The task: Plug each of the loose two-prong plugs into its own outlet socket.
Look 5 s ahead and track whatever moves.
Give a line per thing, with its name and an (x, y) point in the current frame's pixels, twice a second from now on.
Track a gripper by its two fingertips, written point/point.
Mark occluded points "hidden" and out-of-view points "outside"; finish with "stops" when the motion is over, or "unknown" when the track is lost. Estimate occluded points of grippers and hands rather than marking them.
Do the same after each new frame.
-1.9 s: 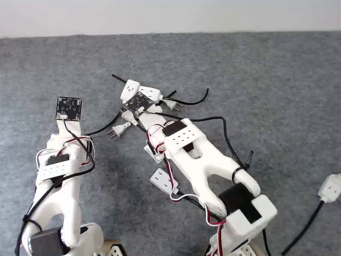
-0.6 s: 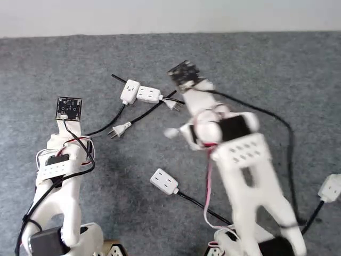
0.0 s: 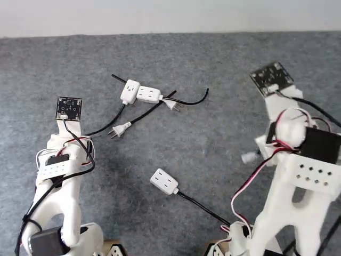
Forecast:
white two-prong plug with black cord: (251, 156) (247, 151) (245, 141) (241, 137) (241, 137) (241, 137) (242, 139) (243, 140) stops
right gripper: (261, 151)/(265, 149) (256, 136)/(260, 134) (253, 109)/(257, 108) (252, 104)/(266, 100) (250, 107)/(264, 107) (233, 130)/(251, 129) (242, 145)/(257, 144) (242, 143)/(256, 143) stops

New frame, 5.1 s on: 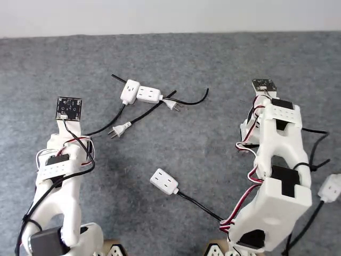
white outlet socket with black cord: (165, 182) (165, 182) (165, 182) (165, 182) (165, 182) (165, 182) (166, 183) (174, 189) stops
left gripper: (78, 159)/(85, 159) (78, 159)/(85, 159) (78, 159)/(85, 159) (78, 159)/(85, 159) (78, 159)/(85, 159) (91, 159)/(98, 159) (117, 162)/(124, 161) (151, 177)/(158, 177) (165, 177)/(173, 177) (170, 187)/(187, 182) (169, 189)/(193, 179)
right gripper: (242, 141)/(255, 141) (241, 140)/(255, 141) (241, 138)/(254, 140) (241, 136)/(253, 140) (241, 135)/(253, 140) (240, 135)/(251, 139) (238, 135)/(247, 137) stops

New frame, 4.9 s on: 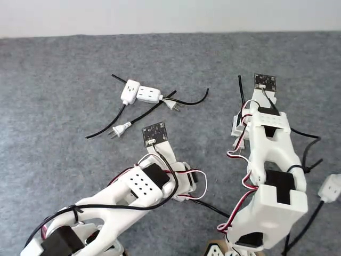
white outlet socket with black cord: (175, 190) (175, 190) (176, 190) (178, 190) (176, 188) (164, 178) (156, 172) (152, 174) stops
left gripper: (170, 189)/(194, 180) (166, 188)/(190, 178) (165, 189)/(188, 178) (171, 195)/(193, 182) (171, 195)/(194, 181) (157, 183)/(183, 164) (148, 176)/(183, 142) (140, 170)/(175, 124) (143, 178)/(182, 136) (143, 178)/(181, 140) (138, 175)/(169, 151)

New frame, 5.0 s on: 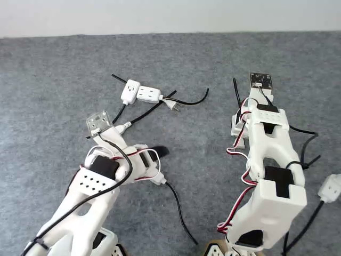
white outlet socket with black cord: (152, 174) (152, 174) (155, 172) (164, 165) (164, 165) (165, 166) (164, 166) (164, 165) (165, 167) (166, 172) (166, 174)
left gripper: (138, 175)/(169, 151) (140, 178)/(153, 169) (146, 178)/(163, 168) (154, 168)/(172, 161) (154, 171)/(174, 160) (153, 173)/(176, 158) (153, 173)/(177, 158) (154, 168)/(174, 158) (156, 167)/(176, 161) (157, 170)/(180, 167) (154, 171)/(182, 170)

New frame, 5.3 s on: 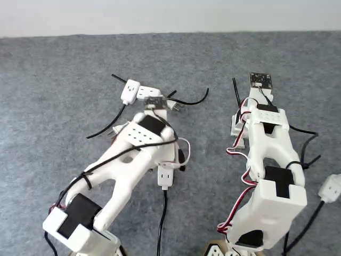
white two-prong plug with black cord: (240, 140) (228, 141) (215, 142) (203, 143) (193, 161) (176, 171) hidden hidden hidden (164, 163) (166, 161)
left gripper: (151, 170)/(183, 170) (137, 172)/(168, 170) (123, 175)/(153, 171) (110, 177)/(137, 171) (111, 177)/(140, 173) (113, 177)/(139, 177) (112, 181)/(135, 187) (109, 187)/(130, 195) (109, 184)/(128, 192) (110, 177)/(127, 182) (108, 170)/(124, 171)
right gripper: (235, 135)/(245, 135) (223, 137)/(232, 137) (210, 140)/(219, 138) (198, 142)/(206, 139) (188, 161)/(195, 156) (168, 175)/(173, 167) (163, 177)/(168, 169) (163, 177)/(167, 169) (162, 172)/(167, 165) (160, 164)/(167, 158) (162, 161)/(170, 158)

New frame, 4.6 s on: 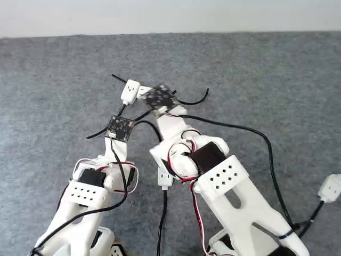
white two-prong plug with black cord: (166, 161) (166, 161) (169, 162) (170, 166) (169, 164) (168, 166) (164, 168) (160, 169) (166, 164) (241, 149) (290, 148)
white outlet socket with black cord: (166, 174) (166, 174) (167, 174) (168, 175) (167, 174) (168, 175) (165, 177) (164, 177) (171, 172) (241, 162) hidden
left gripper: (111, 177)/(128, 180) (107, 168)/(123, 169) (107, 168)/(123, 169) (107, 168)/(123, 169) (107, 168)/(122, 169) (106, 168)/(122, 169) (104, 167)/(119, 167) (96, 161)/(110, 159) (91, 158)/(104, 155) (90, 136)/(96, 135) (98, 136)/(103, 134)
right gripper: (161, 162)/(169, 158) (162, 161)/(170, 158) (165, 162)/(173, 159) (166, 166)/(174, 162) (164, 164)/(173, 161) (163, 166)/(172, 161) (159, 168)/(168, 164) (155, 169)/(163, 164) (161, 164)/(170, 159) (237, 146)/(246, 147) (286, 146)/(294, 149)

